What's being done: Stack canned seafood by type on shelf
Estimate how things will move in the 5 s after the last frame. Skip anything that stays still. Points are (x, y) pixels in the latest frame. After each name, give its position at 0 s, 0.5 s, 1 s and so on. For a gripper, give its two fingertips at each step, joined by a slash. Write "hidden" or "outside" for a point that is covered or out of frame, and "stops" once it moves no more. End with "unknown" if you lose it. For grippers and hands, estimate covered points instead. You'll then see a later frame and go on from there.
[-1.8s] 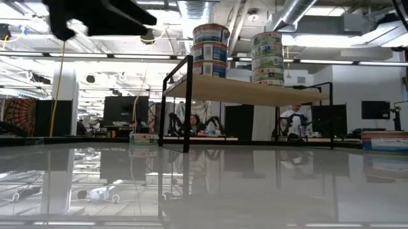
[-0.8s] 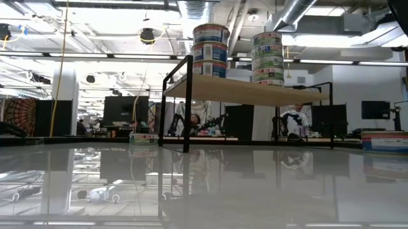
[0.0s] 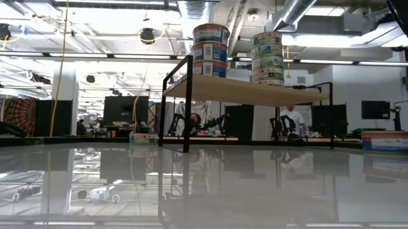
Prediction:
blue tuna can: hidden hidden hidden hidden hidden hidden hidden (206, 2) (206, 6) (206, 10) (206, 13)
robot's left gripper: outside outside outside outside outside outside outside outside/(197, 2) outside/(198, 9) (199, 9)/(197, 27) (201, 0)/(198, 24)

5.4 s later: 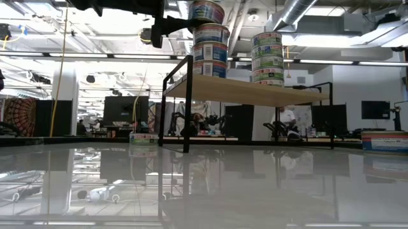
robot's left gripper: outside/(199, 23) outside/(202, 12) outside/(201, 15) outside/(200, 19) outside/(201, 14) outside outside outside (153, 22)/(120, 11) (130, 74)/(98, 74) (131, 70)/(100, 71)
robot's right gripper: outside outside outside outside outside outside (297, 42)/(292, 49) (333, 106)/(330, 100) (379, 111)/(381, 106) (382, 95)/(382, 93) (388, 100)/(390, 97)

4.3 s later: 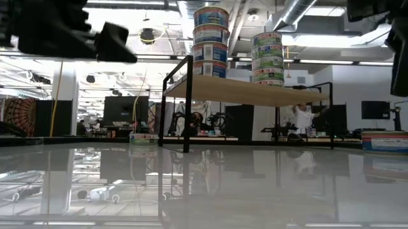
blue tuna can: hidden hidden hidden hidden hidden (386, 146) (383, 146) (378, 146) (375, 146) (378, 146) (381, 146)
robot's left gripper: (134, 61)/(100, 59) (130, 71)/(99, 72) (131, 70)/(101, 71) (134, 63)/(105, 62) (142, 54)/(120, 56) (144, 56)/(126, 59) (144, 57)/(126, 60) (145, 56)/(127, 59) (144, 57)/(127, 59) (144, 56)/(125, 58) (143, 56)/(124, 57)
robot's right gripper: (396, 96)/(392, 94) (376, 94)/(377, 92) outside/(404, 80) outside outside outside (369, 102)/(356, 103) (405, 139)/(388, 124) (401, 143)/(395, 139) (383, 81)/(380, 81) (365, 98)/(364, 102)

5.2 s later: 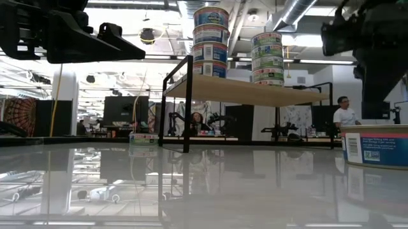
blue tuna can: (381, 146) (381, 143) (380, 134) (374, 130) (366, 130) (370, 130) (367, 131) (367, 131) (347, 122) (300, 74) (250, 30)
robot's left gripper: (143, 55)/(124, 57) (143, 56)/(124, 58) (143, 56)/(124, 59) (143, 56)/(124, 58) (144, 55)/(125, 57) (145, 56)/(127, 58) (144, 57)/(127, 60) (143, 59)/(125, 61) (143, 60)/(125, 62) (158, 35)/(144, 30) outside
robot's right gripper: (368, 110)/(367, 114) (375, 126)/(373, 129) (385, 144)/(385, 144) (389, 146)/(390, 146) (388, 88)/(391, 96) (374, 93)/(389, 105) (360, 128)/(379, 120) (376, 127)/(387, 119) (374, 129)/(378, 121) (310, 63)/(302, 56) (264, 38)/(262, 32)

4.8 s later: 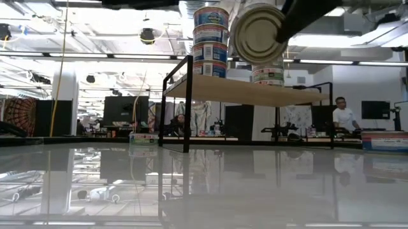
blue tuna can: (259, 35) (237, 23) (218, 14) (218, 15) hidden hidden (209, 1) (211, 3) (213, 2) (210, 1) (207, 0)
robot's left gripper: (179, 1)/outside outside (212, 1)/(211, 12) outside/(207, 8) outside outside outside (207, 3)/(203, 17) outside/(204, 11) outside/(202, 8) outside/(197, 4)
robot's right gripper: (277, 41)/(274, 35) (242, 27)/(242, 20) (235, 19)/(235, 12) (231, 14)/(233, 8) outside outside outside/(306, 0) (287, 9)/(301, 9) stops

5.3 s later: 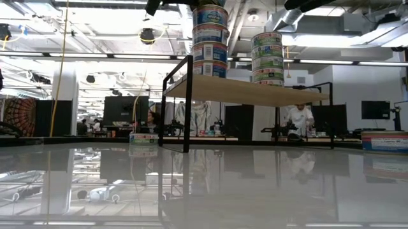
robot's left gripper: outside/(198, 3) outside/(196, 8) outside/(200, 4) outside/(201, 3) outside outside outside outside outside (157, 17)/(147, 19) (147, 58)/(141, 62)
robot's right gripper: (286, 8)/(301, 9) (286, 7)/(300, 9) (285, 7)/(300, 9) (285, 7)/(300, 9) outside outside outside outside outside outside outside

